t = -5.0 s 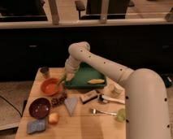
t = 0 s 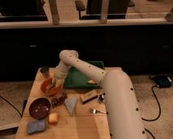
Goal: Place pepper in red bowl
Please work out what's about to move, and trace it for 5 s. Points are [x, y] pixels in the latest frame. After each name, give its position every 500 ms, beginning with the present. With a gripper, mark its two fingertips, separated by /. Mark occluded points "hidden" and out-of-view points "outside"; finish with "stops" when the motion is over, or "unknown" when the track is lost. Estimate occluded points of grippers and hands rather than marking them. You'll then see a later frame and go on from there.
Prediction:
green pepper: [50, 88] [51, 88] [51, 88] [52, 88] [52, 88] [52, 88] [53, 88] [53, 88] stops

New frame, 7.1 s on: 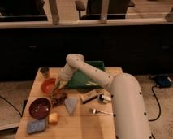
green pepper: [55, 88] [55, 88] [55, 88] [54, 87] [52, 87] [51, 86] [50, 86] [49, 87] [49, 88] stops
robot's right gripper: [58, 88]/[57, 86] [58, 88]/[57, 86] [57, 87]/[57, 87] [57, 87]/[56, 86] [55, 86]/[55, 86] [54, 86]/[53, 85] [56, 89]/[49, 82] [58, 90]/[47, 79] [59, 90]/[47, 79] stops

